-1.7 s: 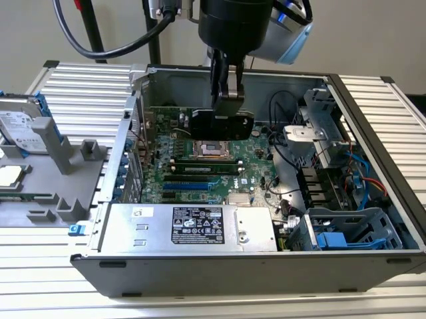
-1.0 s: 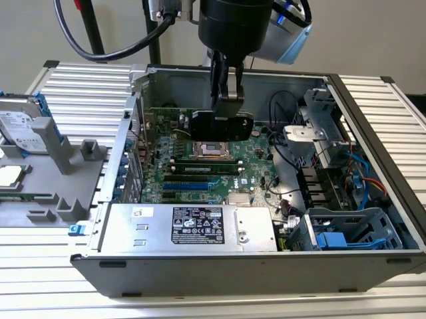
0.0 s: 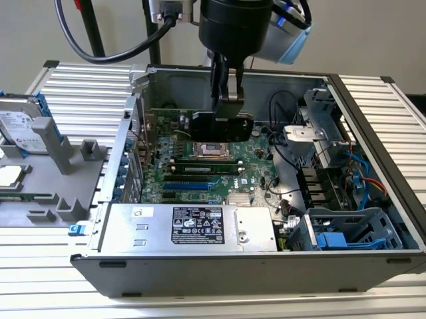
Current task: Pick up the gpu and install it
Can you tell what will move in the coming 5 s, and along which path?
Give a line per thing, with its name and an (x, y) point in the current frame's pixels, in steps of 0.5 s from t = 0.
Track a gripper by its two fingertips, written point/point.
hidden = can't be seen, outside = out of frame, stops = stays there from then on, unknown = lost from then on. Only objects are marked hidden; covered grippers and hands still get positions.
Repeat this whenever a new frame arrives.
green graphics card with black cooler: (199, 126) (201, 126) (204, 126) (206, 126) (209, 127) stops
gripper: (216, 124)/(216, 124) (218, 124)/(218, 124) (221, 124)/(221, 124) (224, 125)/(224, 125) (226, 125)/(226, 125) stops

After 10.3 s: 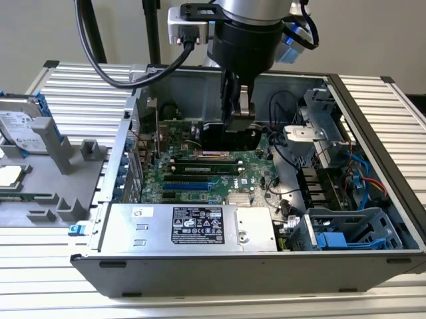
green graphics card with black cooler: (209, 136) (209, 137) (209, 140) (209, 142) (208, 144) (208, 144) (208, 145) (208, 145) (208, 147) (206, 149) (204, 151)
gripper: (226, 134)/(226, 134) (225, 136)/(225, 136) (225, 139)/(225, 139) (224, 141)/(224, 141) (224, 143)/(224, 143) (224, 143)/(224, 143) (224, 143)/(224, 143) (224, 144)/(224, 144) (224, 146)/(224, 146) (223, 148)/(223, 148) (223, 149)/(223, 149)

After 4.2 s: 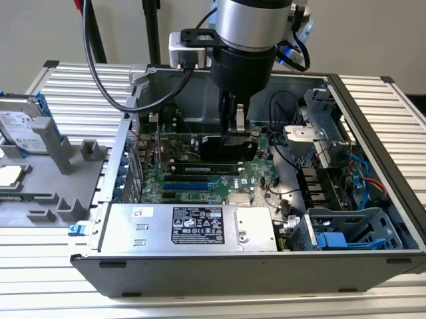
green graphics card with black cooler: (208, 148) (205, 150) (203, 152) (200, 154) (197, 157) (195, 159) (191, 163) (188, 165) (184, 168) (182, 170) (182, 172)
gripper: (223, 147)/(223, 147) (223, 148)/(223, 148) (222, 150)/(222, 150) (220, 152)/(220, 152) (214, 155)/(214, 155) (210, 159)/(210, 159) (207, 162)/(207, 162) (202, 165)/(202, 165) (199, 168)/(199, 168) (196, 170)/(196, 170) (196, 172)/(196, 172)

